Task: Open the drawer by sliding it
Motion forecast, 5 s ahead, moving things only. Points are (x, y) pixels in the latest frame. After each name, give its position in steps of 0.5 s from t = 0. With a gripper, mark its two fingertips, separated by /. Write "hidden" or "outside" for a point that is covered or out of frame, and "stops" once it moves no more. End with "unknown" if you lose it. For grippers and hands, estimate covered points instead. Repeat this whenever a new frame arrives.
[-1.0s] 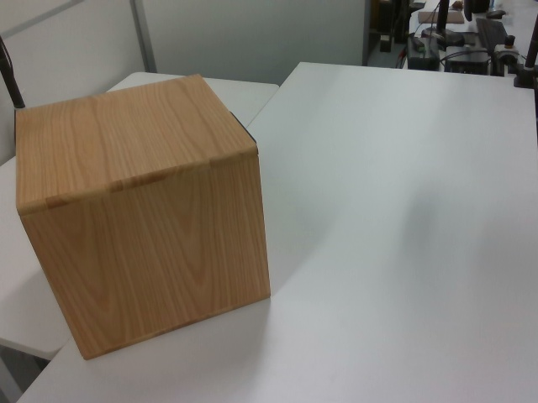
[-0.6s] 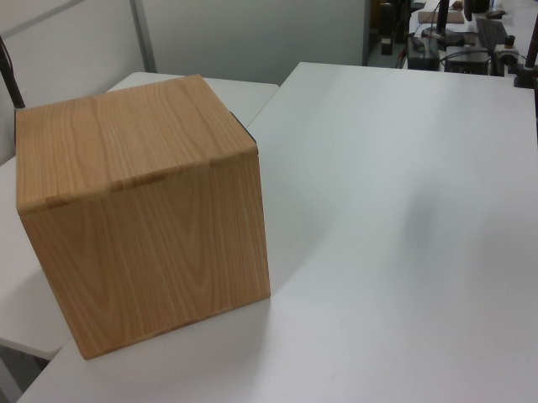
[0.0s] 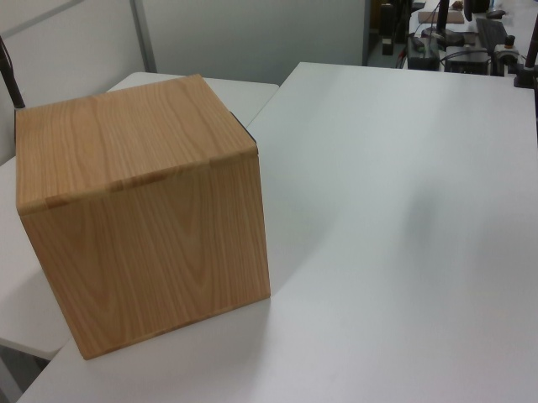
wooden drawer with black handle: (170, 165) (170, 165) (170, 165) (170, 165) (170, 165) (170, 165) (170, 165) (171, 165) (184, 161) (215, 153) (244, 147)
gripper: (399, 41)/(387, 55) (380, 52)/(361, 65) (323, 96)/(292, 97) (281, 117)/(249, 106) (252, 129)/(227, 116) (247, 136)/(229, 127) (244, 141)/(232, 136) (241, 140)/(235, 137) (255, 138)/(249, 135) (284, 131)/(278, 129) (313, 125)/(308, 124)

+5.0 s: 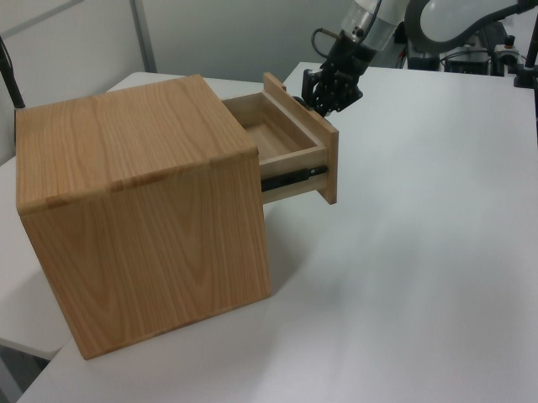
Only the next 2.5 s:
wooden drawer with black handle: (243, 147) (260, 143) (270, 140) stops
gripper: (312, 125)/(307, 124) (327, 127)/(322, 126) (353, 121)/(328, 118) (379, 77)/(343, 74) (414, 33)/(396, 40) (422, 39)/(414, 57)

